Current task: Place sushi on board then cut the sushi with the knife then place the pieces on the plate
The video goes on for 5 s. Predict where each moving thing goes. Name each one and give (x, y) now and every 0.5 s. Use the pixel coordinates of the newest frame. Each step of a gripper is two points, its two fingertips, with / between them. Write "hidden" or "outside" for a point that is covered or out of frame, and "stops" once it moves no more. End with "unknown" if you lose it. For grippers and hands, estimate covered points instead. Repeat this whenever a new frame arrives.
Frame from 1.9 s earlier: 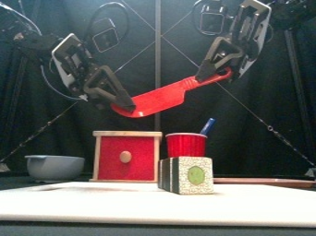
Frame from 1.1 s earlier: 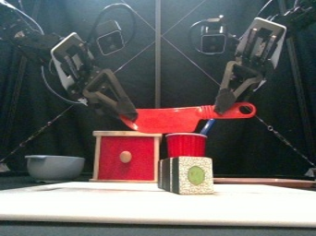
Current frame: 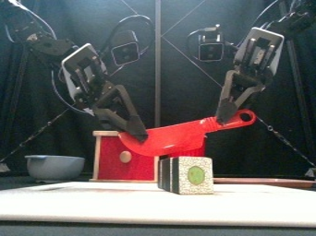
red plastic knife: (180, 135) (181, 137) (181, 141) (182, 148) (186, 162) (183, 167) (185, 155) (186, 142) (187, 138) (188, 146) (189, 160)
left gripper: (146, 140)/(142, 139) (146, 140)/(142, 139) (146, 142)/(142, 141) (147, 148)/(143, 147) (149, 159)/(145, 158) (146, 167)/(143, 165) (148, 154)/(144, 153) (150, 142)/(146, 141) (151, 138)/(147, 136) (150, 146)/(146, 144) (150, 160)/(146, 158)
right gripper: (220, 124)/(221, 121) (222, 128)/(223, 125) (221, 134)/(222, 131) (223, 143)/(224, 140) (226, 160)/(226, 157) (223, 163)/(224, 160) (226, 150)/(226, 147) (228, 137)/(228, 134) (230, 132)/(230, 128) (231, 139)/(231, 136) (234, 154)/(233, 151)

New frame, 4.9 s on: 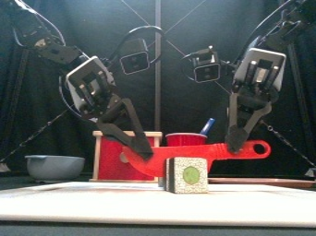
red plastic knife: (189, 158) (189, 168) (189, 168) (191, 143) (192, 134) (194, 137) (195, 139) (196, 138) (195, 134) (196, 136) (196, 141)
left gripper: (151, 158)/(147, 156) (149, 169)/(145, 166) (149, 169)/(145, 166) (152, 141)/(147, 140) (153, 132)/(148, 131) (153, 136)/(148, 134) (154, 138)/(149, 136) (155, 137)/(150, 136) (155, 133)/(150, 132) (155, 135)/(151, 133) (155, 138)/(150, 137)
right gripper: (234, 152)/(233, 149) (234, 163)/(233, 159) (233, 162)/(232, 158) (235, 139)/(235, 136) (238, 130)/(238, 127) (241, 132)/(240, 128) (243, 133)/(242, 129) (244, 132)/(243, 129) (243, 128)/(242, 125) (243, 131)/(242, 128) (244, 136)/(242, 133)

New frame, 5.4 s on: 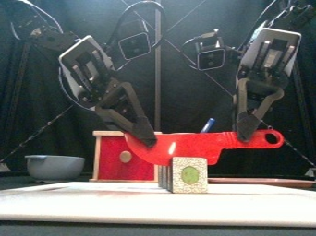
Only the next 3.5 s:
red plastic knife: (196, 146) (199, 159) (200, 162) (197, 163) (198, 136) (205, 115) (218, 103) (253, 124)
left gripper: (154, 146)/(150, 144) (152, 157)/(148, 154) (149, 160)/(145, 157) (146, 163)/(142, 160) (151, 130)/(146, 129) (160, 106)/(148, 109) (167, 83)/(151, 91) (164, 67)/(161, 78)
right gripper: (244, 141)/(243, 138) (247, 155)/(246, 151) (250, 158)/(248, 154) (248, 158)/(246, 153) (248, 133)/(246, 130) (249, 114)/(247, 111) (257, 100)/(255, 97) (290, 107)/(286, 103)

